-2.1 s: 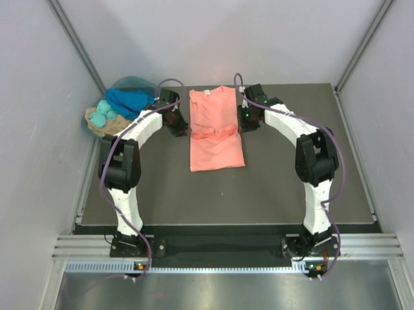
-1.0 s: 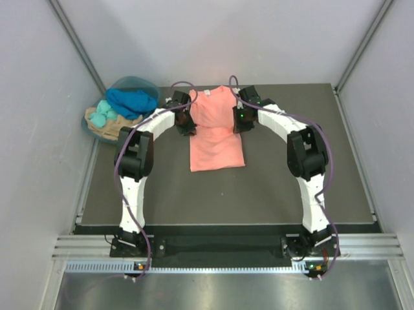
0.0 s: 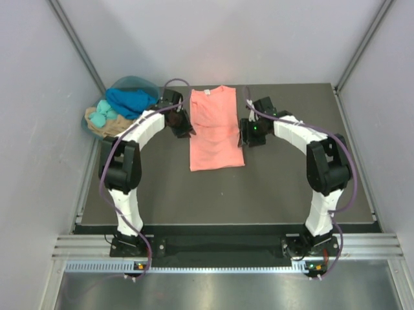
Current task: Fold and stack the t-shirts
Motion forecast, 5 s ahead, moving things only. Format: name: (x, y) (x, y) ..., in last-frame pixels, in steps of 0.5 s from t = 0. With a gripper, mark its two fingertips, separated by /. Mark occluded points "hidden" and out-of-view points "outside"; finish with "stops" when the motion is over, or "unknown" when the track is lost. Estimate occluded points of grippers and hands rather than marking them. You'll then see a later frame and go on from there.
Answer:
salmon pink t-shirt: (215, 130) (215, 130) (216, 132) (220, 140) stops
robot's left gripper: (191, 136)/(195, 134) (185, 168)/(192, 164) (192, 165)/(192, 165) (191, 179)/(191, 179) (186, 165)/(192, 162) (190, 149)/(196, 147) (195, 142)/(196, 142) (197, 140)/(197, 140) (196, 139)/(196, 139) (195, 135)/(195, 135) (195, 132)/(195, 132)
robot's right gripper: (239, 147)/(248, 146) (239, 163)/(245, 163) (243, 164)/(243, 164) (249, 179)/(249, 179) (251, 171)/(257, 171) (241, 147)/(248, 146) (238, 141)/(244, 138) (239, 147)/(242, 145) (244, 145)/(244, 145) (243, 143)/(243, 143) (241, 137)/(243, 135)

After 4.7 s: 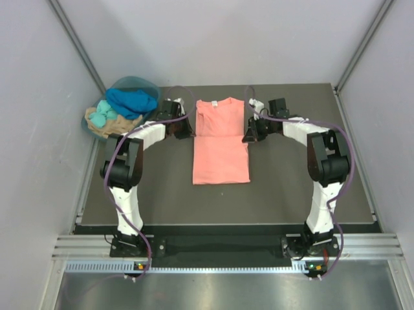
robot's left gripper: (195, 135)/(195, 135) (195, 132)/(197, 131) (190, 137)/(194, 135) (188, 171)/(194, 168) (194, 174)/(197, 172) (196, 176)/(196, 176) (195, 176)/(195, 176) (190, 178)/(195, 176) (196, 169)/(202, 166) (196, 178)/(203, 176) (199, 171)/(206, 168)
robot's right gripper: (243, 141)/(243, 141) (241, 137)/(246, 135) (245, 147)/(252, 146) (247, 171)/(255, 171) (243, 173)/(250, 173) (246, 176)/(246, 176) (247, 178)/(247, 178) (245, 176)/(251, 177) (240, 145)/(242, 145) (239, 140)/(240, 140) (242, 137)/(244, 137)

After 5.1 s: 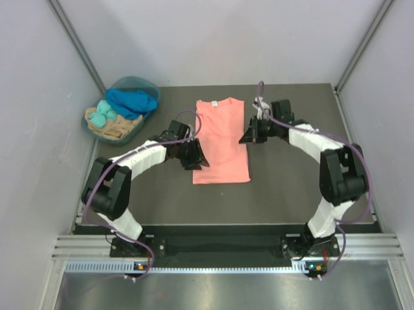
salmon pink t-shirt: (221, 143) (221, 143) (221, 143) (221, 143) (221, 143) (221, 144) (221, 144) (221, 146) (221, 154) stops
robot's left gripper: (202, 169)/(209, 166) (199, 179)/(205, 177) (198, 177)/(204, 174) (195, 183)/(201, 180) (191, 173)/(200, 170) (187, 187)/(196, 184) (192, 185)/(196, 183) (193, 186)/(193, 186) (190, 198)/(192, 198) stops
robot's right gripper: (239, 143)/(239, 143) (234, 187)/(234, 187) (235, 176)/(235, 176) (242, 177)/(242, 177) (247, 169)/(254, 170) (249, 177)/(256, 179) (243, 179)/(249, 181) (247, 182)/(247, 182) (247, 195)/(249, 196) stops

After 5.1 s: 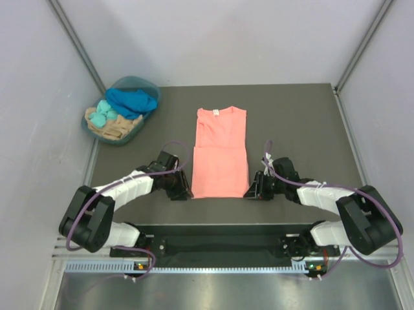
salmon pink t-shirt: (221, 154) (221, 154) (221, 156) (223, 160) (224, 161) (224, 157) (224, 146) (224, 137) (223, 132) (220, 127) (216, 120)
robot's left gripper: (187, 198)/(193, 196) (192, 195)/(195, 194) (195, 195)/(195, 195) (196, 200)/(196, 200) (196, 200)/(196, 200) (199, 187)/(199, 187) (200, 153)/(200, 153) (200, 120)/(200, 120) (205, 110)/(205, 110) (203, 106)/(203, 106) (193, 97)/(193, 97)
robot's right gripper: (245, 196)/(248, 197) (245, 196)/(248, 197) (248, 198)/(248, 198) (253, 204)/(253, 204) (254, 205)/(254, 205) (255, 199)/(255, 199) (250, 166)/(250, 166) (250, 128)/(250, 128) (245, 115)/(245, 115) (242, 111)/(242, 111) (236, 100)/(236, 100)

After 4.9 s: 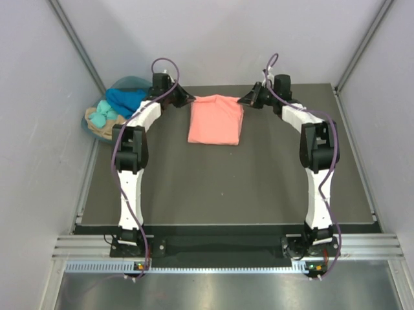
salmon pink t-shirt: (216, 120) (214, 120) (215, 119) (215, 119) (215, 120) (216, 125) (220, 137) stops
robot's left gripper: (194, 98)/(194, 98) (194, 103)/(195, 102) (188, 98)/(195, 94) (191, 121)/(199, 118) (193, 125)/(200, 122) (193, 131)/(199, 127) (198, 141)/(205, 137) (206, 121)/(211, 118) (203, 117)/(207, 113) (196, 113)/(201, 109) (196, 147)/(201, 144)
robot's right gripper: (238, 102)/(238, 102) (235, 107)/(236, 107) (247, 105)/(250, 109) (231, 126)/(239, 127) (228, 128)/(235, 130) (233, 142)/(233, 142) (238, 156)/(241, 156) (239, 155)/(243, 155) (236, 157)/(240, 158) (246, 143)/(253, 145) (245, 129)/(251, 132)

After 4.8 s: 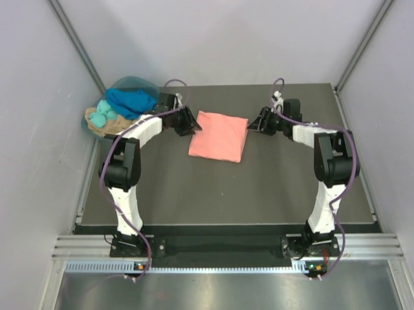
robot's left gripper: (195, 133)/(201, 129) (196, 148)/(201, 145) (195, 148)/(200, 145) (200, 131)/(205, 128) (206, 121)/(210, 118) (207, 115)/(210, 111) (189, 130)/(195, 126) (189, 148)/(195, 145) (194, 149)/(194, 149) (199, 147)/(203, 144) (204, 124)/(207, 122)
robot's right gripper: (248, 128)/(253, 130) (242, 130)/(246, 132) (245, 131)/(245, 131) (249, 124)/(251, 125) (237, 150)/(239, 151) (239, 148)/(242, 149) (240, 125)/(249, 128) (241, 128)/(248, 130) (248, 129)/(248, 129) (251, 124)/(258, 126) (247, 135)/(252, 136)

